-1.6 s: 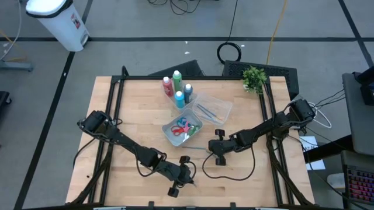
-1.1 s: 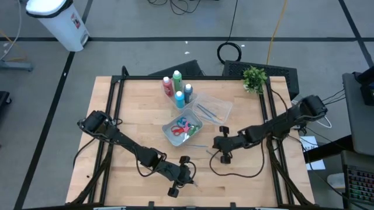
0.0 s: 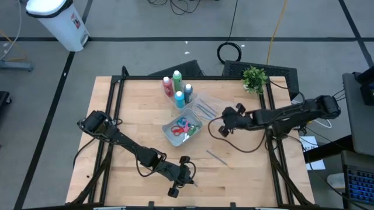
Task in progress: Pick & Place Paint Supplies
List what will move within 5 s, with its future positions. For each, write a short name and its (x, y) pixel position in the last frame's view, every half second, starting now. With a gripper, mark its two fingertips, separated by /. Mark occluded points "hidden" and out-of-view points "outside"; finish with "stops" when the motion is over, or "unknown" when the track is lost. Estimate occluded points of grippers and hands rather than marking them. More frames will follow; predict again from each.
teal paintbrush: (219, 159) (219, 159) (219, 159) (219, 159) (219, 159) (219, 159) (218, 160) (218, 160) (217, 153) (212, 133) (210, 110)
robot's right gripper: (221, 117)/(221, 117) (221, 118)/(222, 117) (211, 148)/(211, 143) (220, 190)/(216, 181) (231, 175)/(232, 168) (232, 171)/(233, 166) (236, 166)/(236, 165) (236, 164)/(236, 164) (231, 161)/(231, 161) (224, 139)/(224, 139) (223, 114)/(223, 114)

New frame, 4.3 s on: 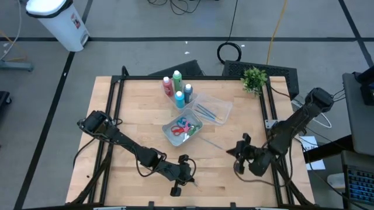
teal paintbrush: (213, 144) (210, 115) (211, 109) stops
blue paintbrush: (192, 181) (192, 181) (192, 181) (192, 181) (191, 180) (187, 176) (190, 173) (186, 169) (191, 160) (196, 153) (196, 150)
robot's left gripper: (194, 180)/(194, 182) (194, 180)/(194, 182) (194, 180)/(194, 182) (190, 185)/(190, 186) (188, 170)/(185, 180) (187, 170)/(184, 176) (183, 169)/(183, 170) (186, 168)/(186, 168) (188, 160)/(188, 160) (189, 152)/(189, 152) (189, 149)/(189, 149)
robot's right gripper: (227, 151)/(227, 151) (221, 121)/(221, 121) (223, 115)/(223, 115) (216, 121)/(219, 116) (209, 131)/(210, 125) (210, 136)/(210, 130) (210, 136)/(210, 130) (211, 142)/(210, 136) (217, 154)/(215, 146) (210, 154)/(209, 146) (209, 155)/(208, 148)

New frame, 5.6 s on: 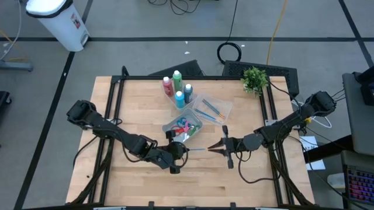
blue paintbrush: (197, 149) (204, 129) (210, 113) (211, 111) stops
robot's left gripper: (189, 149)/(189, 149) (186, 152)/(186, 155) (173, 147)/(173, 150) (174, 145)/(174, 148) (171, 143)/(171, 147) (155, 135)/(155, 138) (146, 131)/(145, 134) (144, 130)/(144, 132) stops
robot's right gripper: (208, 149)/(208, 148) (208, 147)/(208, 147) (223, 113)/(223, 113) (219, 108)/(220, 108) (216, 109)/(220, 103) (230, 119)/(232, 112) (235, 126)/(234, 118) (236, 128)/(235, 119) (238, 135)/(235, 125) (235, 132)/(234, 122) (234, 132)/(233, 123)

